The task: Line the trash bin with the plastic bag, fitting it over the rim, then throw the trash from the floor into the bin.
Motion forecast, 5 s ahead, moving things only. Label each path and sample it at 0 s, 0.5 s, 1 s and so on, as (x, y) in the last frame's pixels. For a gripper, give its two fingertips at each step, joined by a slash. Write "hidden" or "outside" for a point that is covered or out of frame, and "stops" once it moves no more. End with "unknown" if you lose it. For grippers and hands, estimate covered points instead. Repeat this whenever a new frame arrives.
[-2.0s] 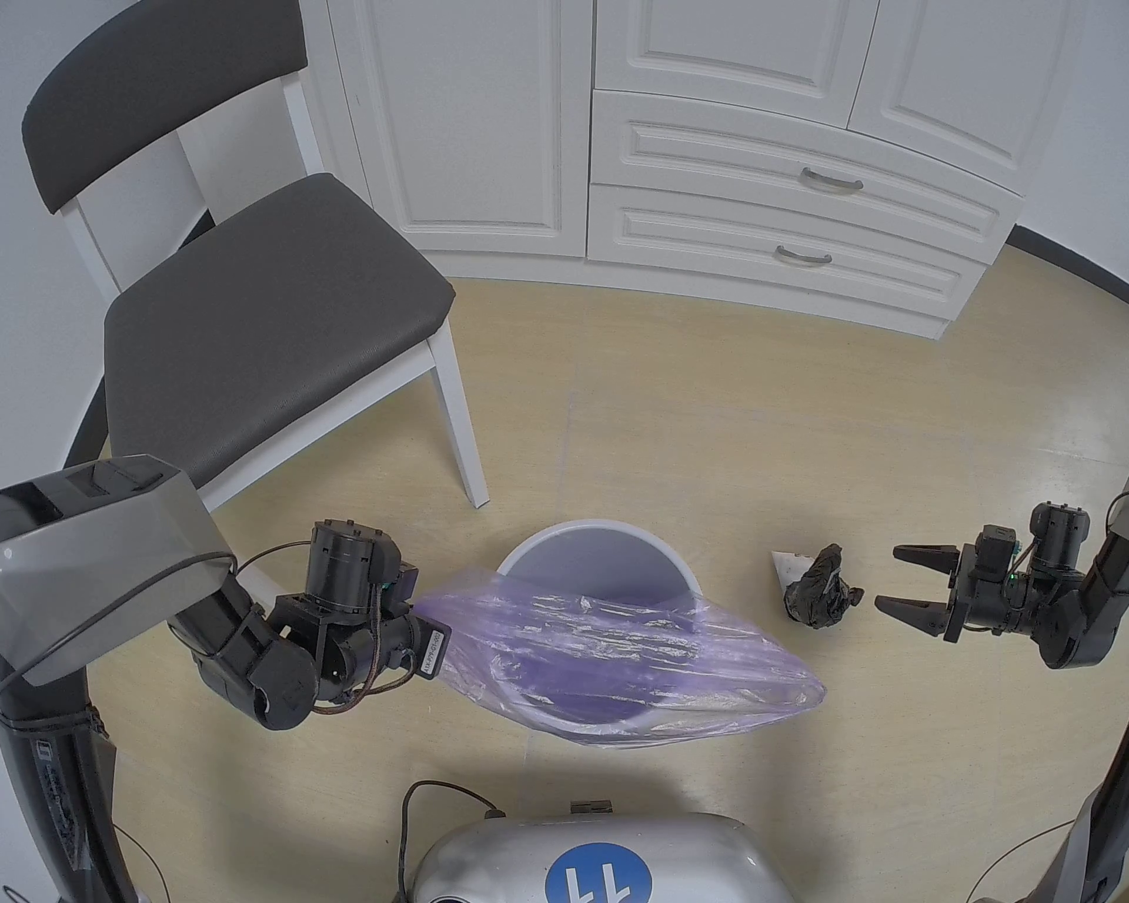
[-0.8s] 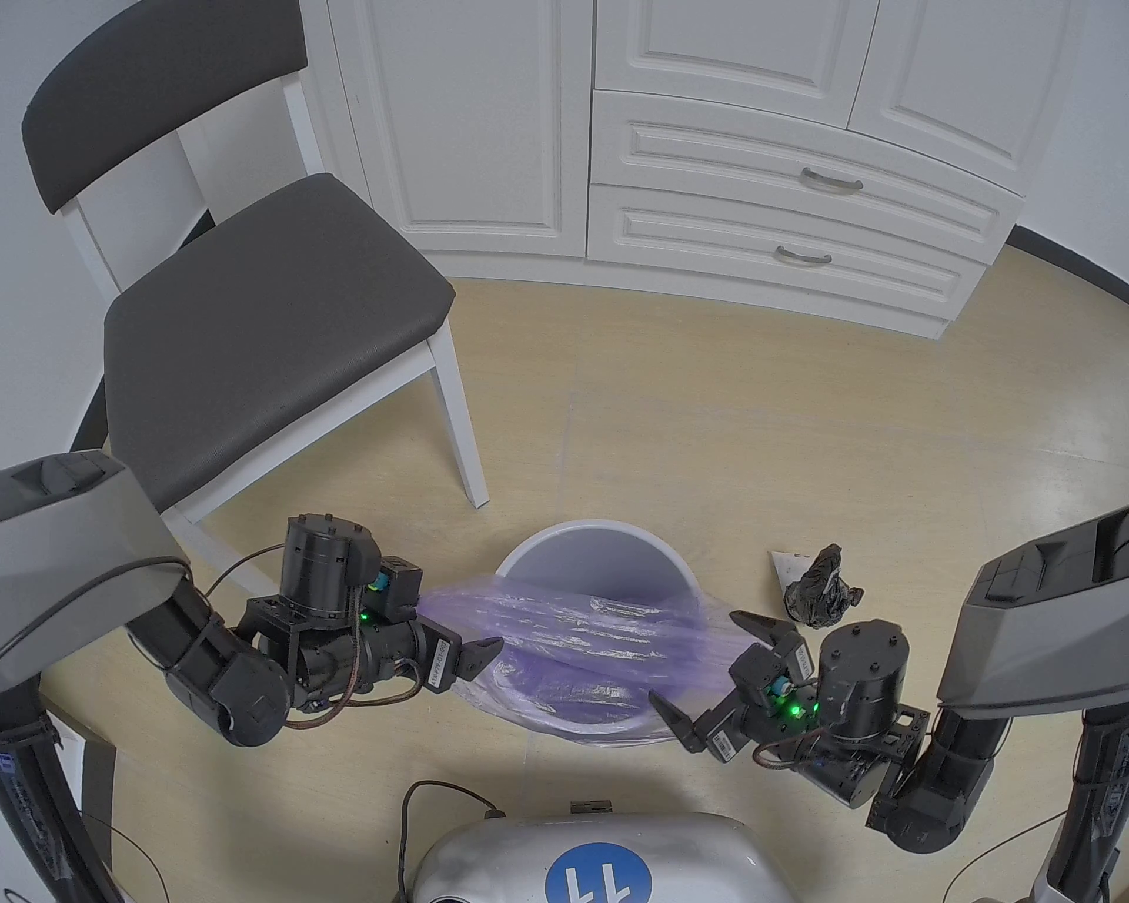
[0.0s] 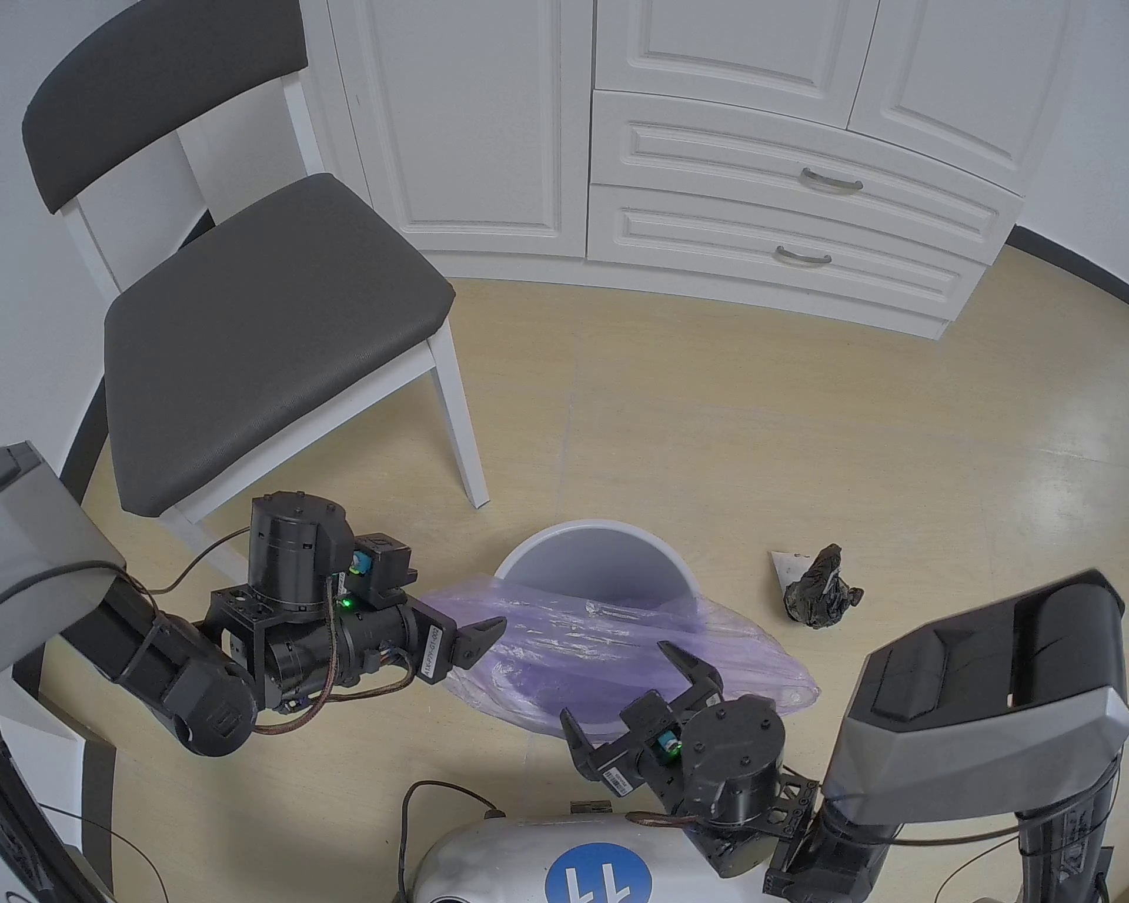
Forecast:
purple plastic bag: (610, 660) (610, 660) (607, 660) (607, 631) (607, 603) stops
robot's left gripper: (414, 577)/(500, 621) (397, 558)/(488, 601) (391, 546)/(482, 590) (380, 532)/(473, 571) (381, 527)/(475, 565) (382, 528)/(476, 566) (381, 533)/(475, 572) (403, 524)/(497, 561) (429, 544)/(519, 580) (424, 549)/(512, 582) (407, 520)/(493, 545)
robot's right gripper: (571, 710)/(662, 647) (567, 686)/(658, 635) (591, 646)/(659, 615) (637, 533)/(642, 532) (642, 458)/(647, 458) (629, 456)/(652, 459) (579, 513)/(669, 508) (650, 565)/(743, 529) (677, 574)/(767, 537) (684, 601)/(767, 560) (687, 553)/(771, 521)

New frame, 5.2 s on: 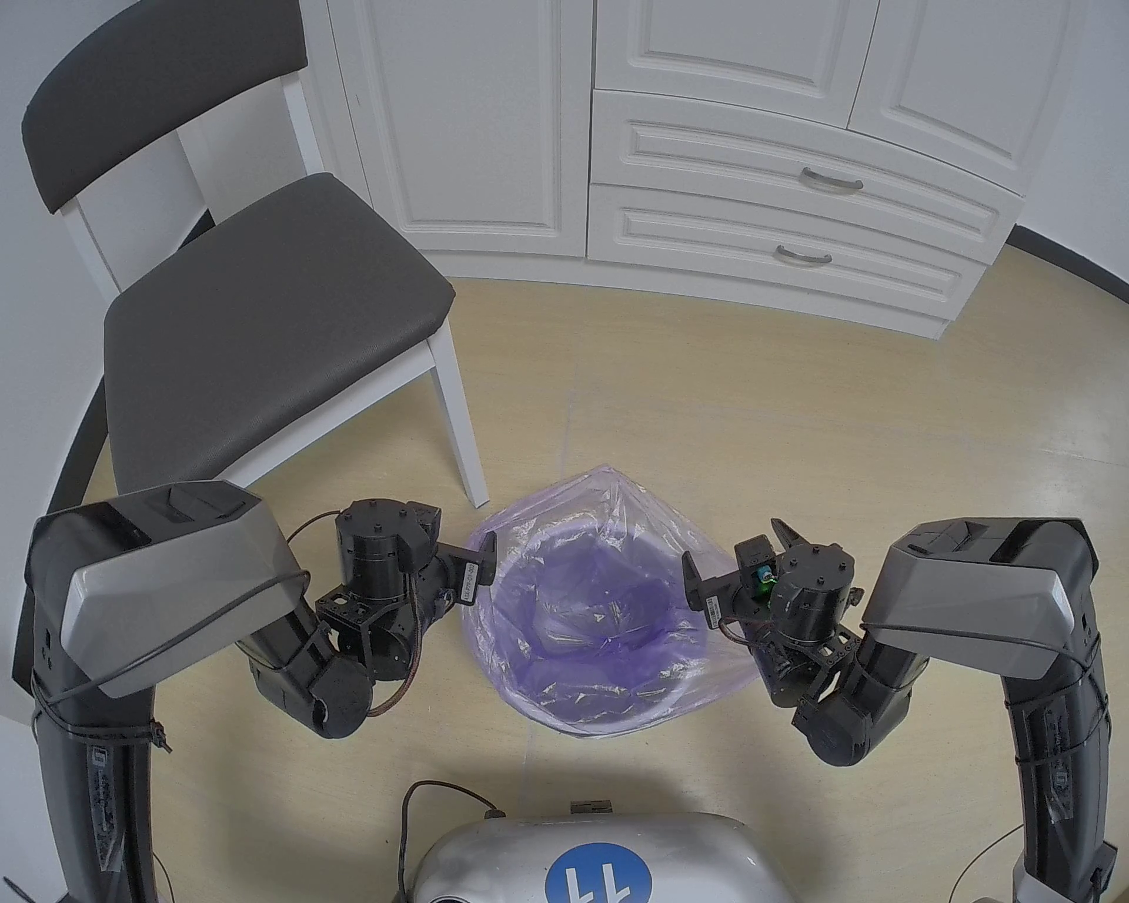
round white trash bin: (596, 626) (596, 626) (596, 626) (596, 626) (596, 626) (597, 625) (599, 624) (602, 623) (596, 615) (585, 605) (590, 592)
robot's left gripper: (400, 514)/(487, 536) (400, 509)/(485, 527) (388, 520)/(470, 537) (378, 545)/(460, 567) (391, 575)/(474, 609) (405, 613)/(483, 650) (416, 624)/(492, 652) (409, 625)/(484, 649) (391, 605)/(469, 633) (375, 570)/(458, 597) (389, 560)/(475, 586)
robot's right gripper: (690, 555)/(773, 524) (700, 518)/(782, 497) (708, 501)/(787, 487) (718, 490)/(797, 477) (700, 565)/(785, 531) (693, 637)/(774, 586) (695, 644)/(776, 592) (712, 673)/(786, 613) (702, 660)/(774, 610) (680, 625)/(755, 588) (694, 595)/(767, 568)

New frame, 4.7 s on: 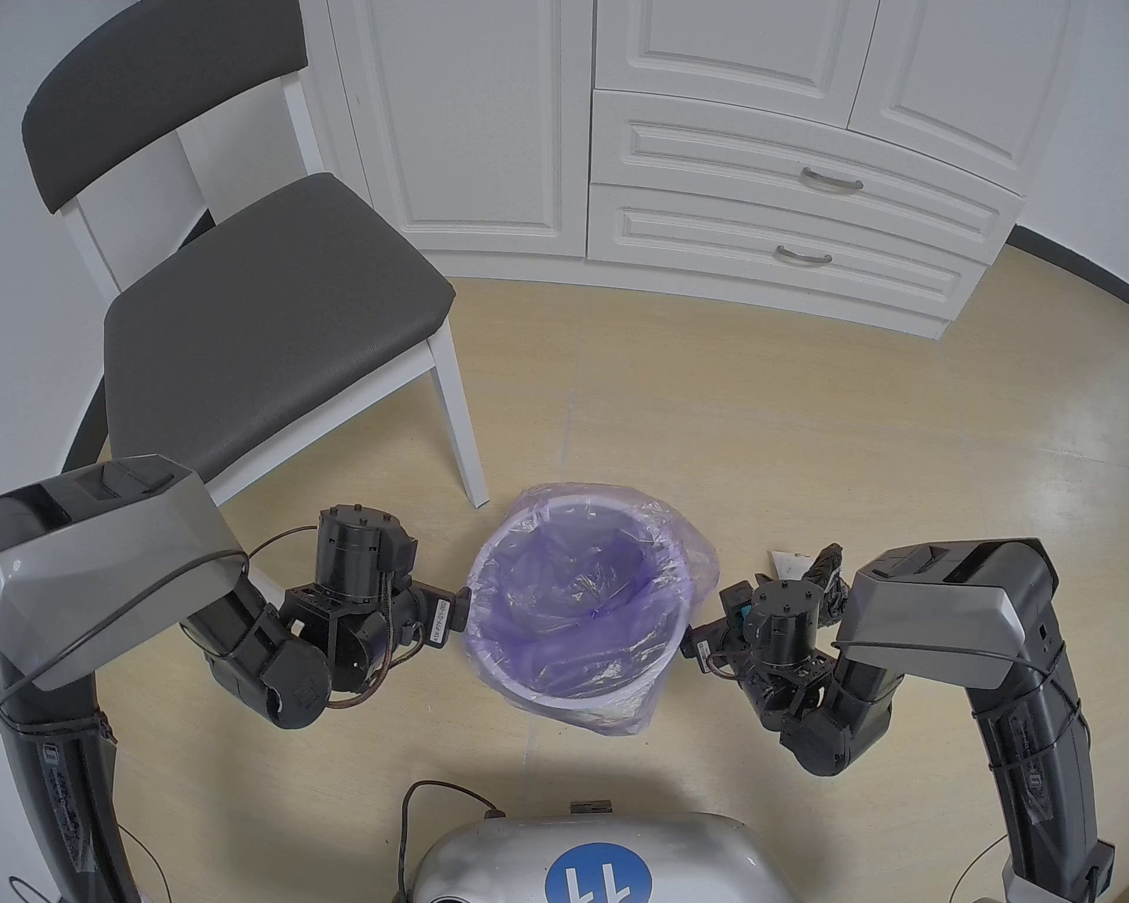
round white trash bin: (580, 601) (596, 586) stops
robot's left gripper: (379, 565)/(463, 592) (404, 553)/(492, 579) (411, 561)/(498, 588) (400, 525)/(493, 552) (372, 463)/(468, 492) (331, 430)/(430, 458) (320, 425)/(420, 452) (324, 431)/(422, 458) (321, 432)/(419, 460) (312, 430)/(410, 458) (314, 435)/(411, 465)
robot's right gripper: (682, 613)/(757, 580) (696, 583)/(768, 559) (731, 588)/(803, 562) (746, 580)/(818, 543) (686, 534)/(758, 463) (585, 561)/(659, 485) (572, 626)/(640, 555) (582, 639)/(650, 575) (616, 659)/(687, 597) (644, 656)/(720, 592) (628, 605)/(703, 549)

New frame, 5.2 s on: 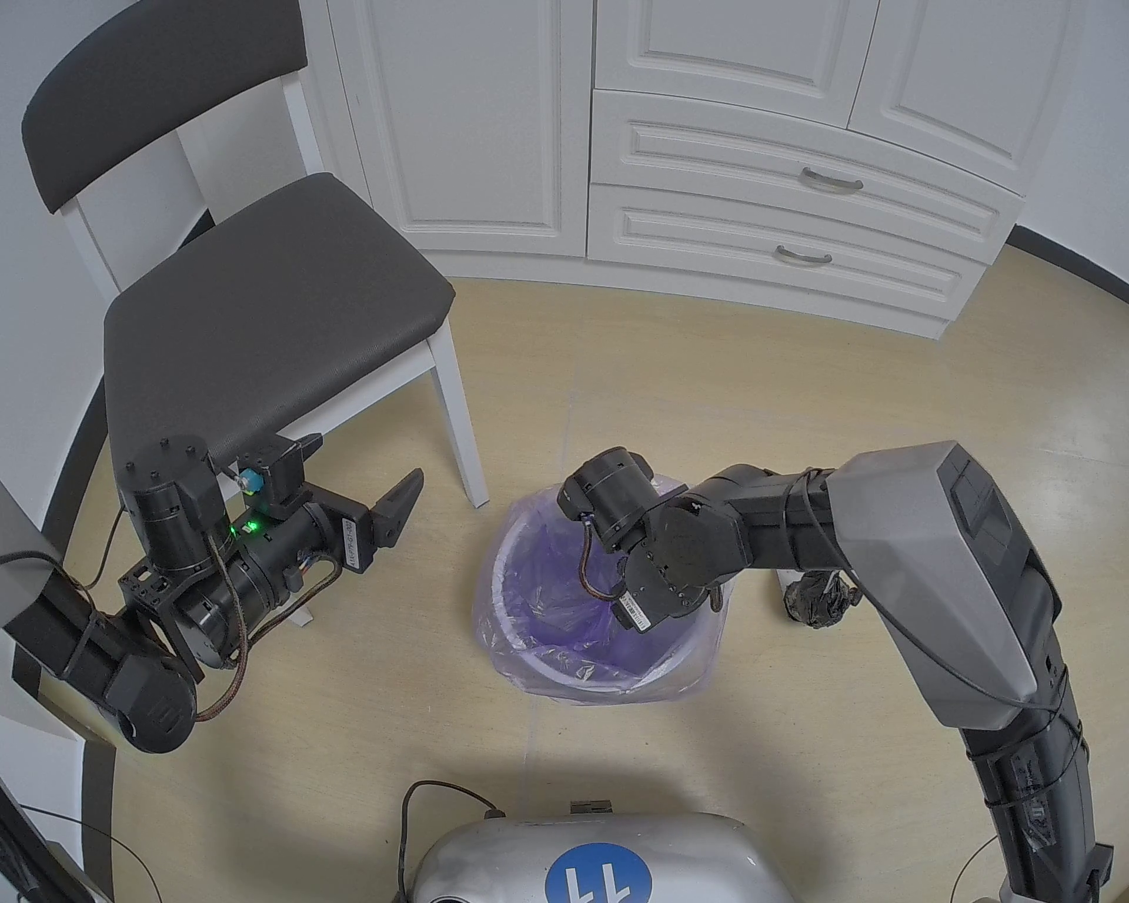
robot's left gripper: (319, 442)/(415, 474) (319, 437)/(416, 468) (320, 440)/(416, 472) (320, 441)/(416, 474) (320, 444)/(416, 477) (326, 457)/(421, 491) (357, 477)/(454, 513) (349, 504)/(446, 524) (330, 518)/(426, 535) (331, 525)/(426, 542) (327, 527)/(423, 545)
robot's right gripper: (642, 606)/(714, 552) (679, 610)/(751, 554) (722, 613)/(794, 556) (731, 624)/(806, 571) (734, 639)/(810, 591) (761, 632)/(846, 586) (754, 596)/(843, 571) (767, 599)/(835, 579) (751, 619)/(817, 602) (728, 638)/(794, 620) (703, 664)/(766, 654)

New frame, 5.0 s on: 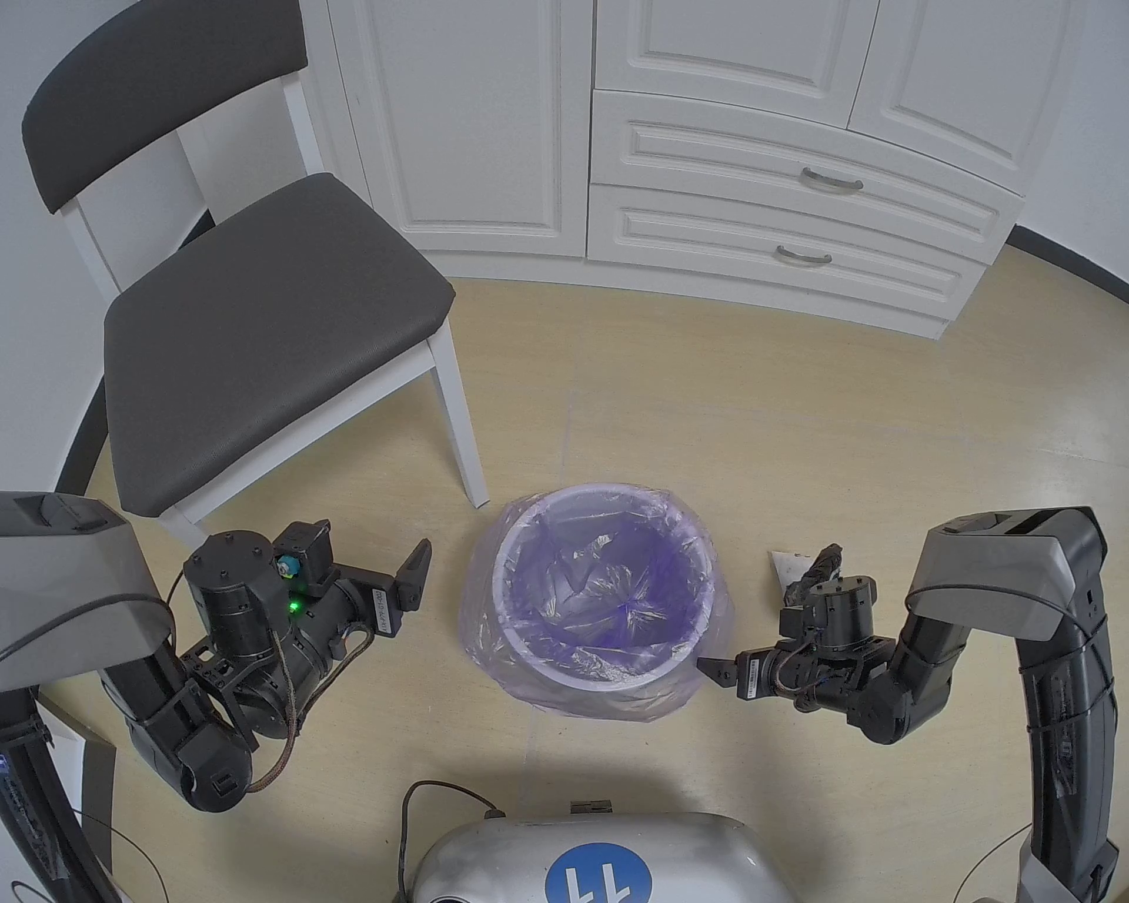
robot's left gripper: (327, 527)/(423, 545) (326, 524)/(421, 541) (313, 515)/(409, 530) (311, 517)/(407, 532) (308, 516)/(404, 531) (303, 514)/(400, 529) (302, 512)/(399, 526) (290, 506)/(389, 521) (303, 534)/(400, 551) (353, 596)/(441, 616) (408, 605)/(486, 621)
robot's right gripper: (703, 664)/(766, 654) (690, 656)/(752, 649) (735, 631)/(800, 615) (735, 627)/(797, 620) (692, 611)/(751, 627) (707, 600)/(765, 616) (716, 520)/(770, 546) (672, 571)/(730, 590) (708, 559)/(766, 578) (789, 488)/(854, 504) (863, 426)/(935, 434)

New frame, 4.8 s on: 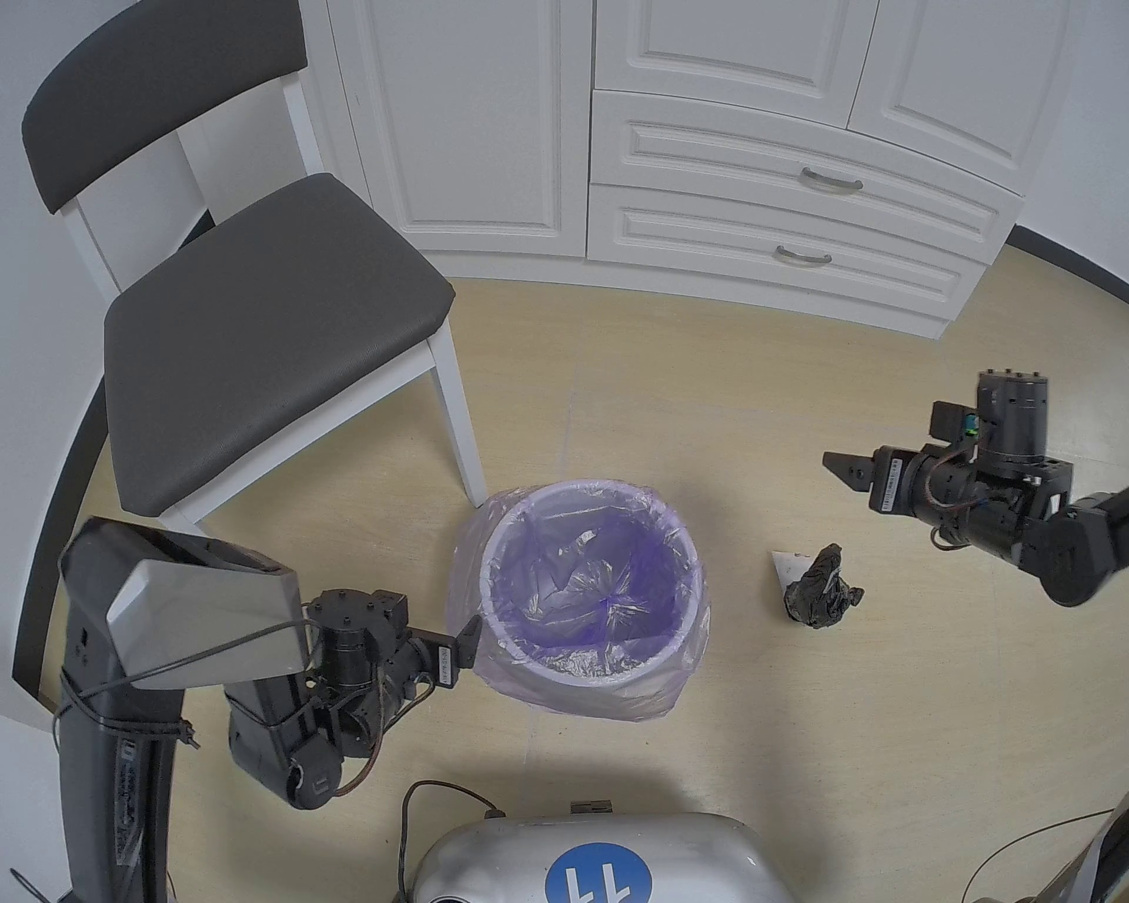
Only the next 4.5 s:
robot's left gripper: (391, 602)/(474, 620) (405, 603)/(479, 616) (416, 598)/(486, 610) (414, 588)/(482, 603) (396, 602)/(468, 618) (382, 530)/(457, 536) (414, 529)/(484, 520) (419, 557)/(489, 551) (425, 580)/(493, 576) (383, 575)/(452, 570)
robot's right gripper: (829, 459)/(900, 468) (891, 410)/(961, 422) (896, 413)/(965, 425) (892, 432)/(962, 437) (894, 433)/(966, 435) (898, 429)/(970, 432) (891, 444)/(963, 442) (885, 456)/(958, 453) stops

